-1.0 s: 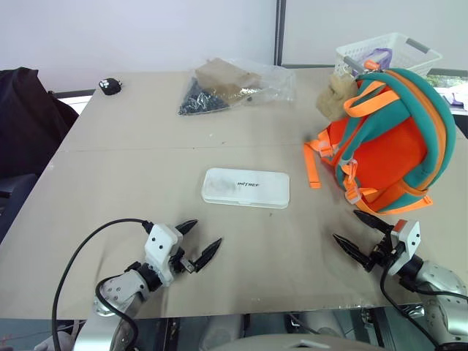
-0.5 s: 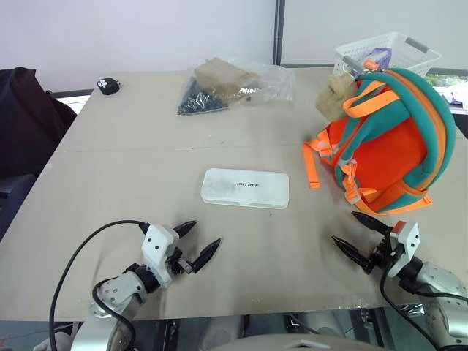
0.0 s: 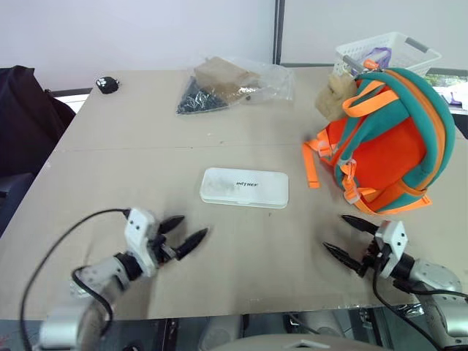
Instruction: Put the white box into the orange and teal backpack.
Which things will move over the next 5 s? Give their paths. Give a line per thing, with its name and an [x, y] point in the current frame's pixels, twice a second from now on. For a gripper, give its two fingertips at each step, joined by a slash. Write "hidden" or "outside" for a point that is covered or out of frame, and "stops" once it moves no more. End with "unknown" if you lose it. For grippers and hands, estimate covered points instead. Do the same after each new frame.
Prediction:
white flat box: [246, 188] [246, 188] [246, 188] [247, 186] [256, 177] [248, 165] [229, 132] [218, 127] [228, 114] [254, 111] [276, 109]
orange and teal backpack: [390, 141] [399, 140] [397, 141] [398, 142] [404, 144] [398, 140] [394, 137] [375, 129] [347, 125] [351, 129] [356, 136]
tan plush bear keychain: [337, 97] [346, 94] [344, 95] [345, 97] [350, 97] [345, 95] [339, 93] [320, 97] [293, 118] [300, 125] [323, 138]
left gripper: [185, 216]/[208, 228] [201, 181]/[195, 184] [217, 181]/[209, 186] [230, 181]/[223, 186] [246, 178]/[240, 182] [239, 170]/[234, 174] [222, 141]/[219, 146] [215, 136]/[212, 141] [226, 126]/[223, 129] [248, 126]/[243, 122] [274, 125]/[270, 117]
right gripper: [323, 243]/[341, 216] [311, 191]/[315, 186] [297, 190]/[300, 187] [290, 189]/[293, 187] [298, 187]/[301, 185] [309, 169]/[334, 156] [339, 112]/[365, 116] [321, 103]/[332, 108] [311, 123]/[319, 125] [313, 132]/[321, 134] [323, 144]/[330, 145]

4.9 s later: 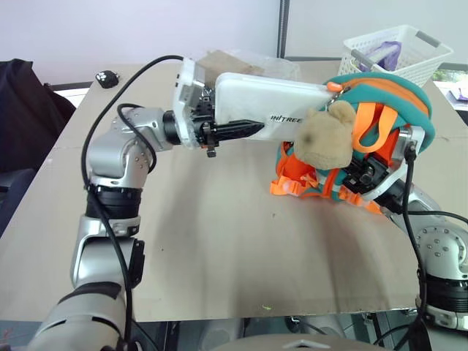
orange and teal backpack: [355, 135] [358, 138] [354, 140] [350, 139] [352, 138] [349, 138] [340, 138] [332, 139] [335, 149] [337, 158] [339, 158]
tan plush bear keychain: [325, 137] [316, 139] [295, 138] [294, 140] [306, 145] [298, 136] [264, 139] [251, 160] [248, 168] [246, 177] [246, 179]
left gripper: [265, 126]/[260, 118] [311, 123]/[307, 113] [322, 127]/[317, 114] [291, 129]/[282, 115] [302, 148]/[293, 131] [302, 149]/[292, 139] [266, 149]/[258, 144] [254, 167]/[249, 161] [248, 187]/[239, 174] [242, 207]/[229, 188] [235, 223]/[222, 199]
right gripper: [322, 144]/[329, 144] [326, 146]/[333, 146] [326, 148]/[333, 148] [323, 146]/[330, 147] [322, 145]/[329, 146] [319, 145]/[327, 146] [318, 148]/[326, 148] [321, 149]/[328, 150] [327, 187]/[336, 176] [334, 225]/[345, 202] [347, 237]/[358, 208]

